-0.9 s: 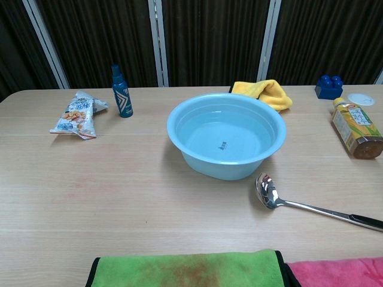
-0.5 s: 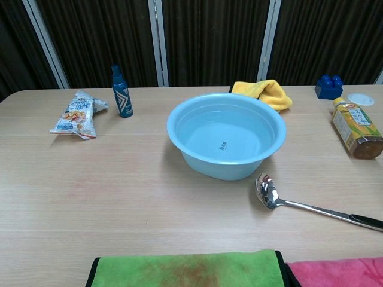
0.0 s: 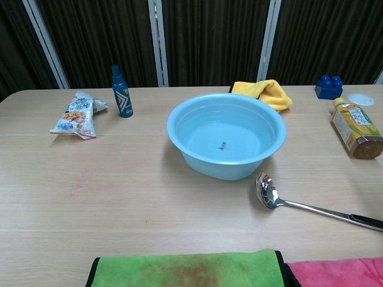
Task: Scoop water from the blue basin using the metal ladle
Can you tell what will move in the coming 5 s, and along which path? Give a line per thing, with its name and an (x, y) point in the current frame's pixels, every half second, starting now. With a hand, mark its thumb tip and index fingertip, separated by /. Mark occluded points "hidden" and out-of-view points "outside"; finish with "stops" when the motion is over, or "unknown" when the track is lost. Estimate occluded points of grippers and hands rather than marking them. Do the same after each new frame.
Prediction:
metal ladle: (320, 207) (320, 207) (320, 207) (320, 207) (320, 207) (320, 207) (320, 207) (318, 215) (320, 215) (325, 199) (327, 172)
robot hand with orange fingertips: outside (371, 219)/(358, 204) (358, 212)/(344, 196) (359, 217)/(346, 200) (350, 219)/(337, 203) (346, 220)/(333, 204) (338, 220)/(332, 209) (336, 218)/(333, 211) (346, 214)/(343, 206) (361, 194)/(359, 186) (370, 164)/(368, 156)

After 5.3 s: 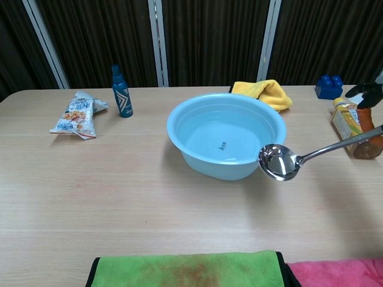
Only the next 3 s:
metal ladle: (326, 150) (310, 124) (284, 124) (264, 133) (252, 137) (262, 111) (277, 88)
robot hand with orange fingertips: (369, 139)/(367, 132) (349, 111)/(346, 105) (309, 117)/(305, 110) (280, 131)/(277, 124) (267, 135)/(264, 128) (277, 106)/(274, 98) (292, 83)/(290, 75)

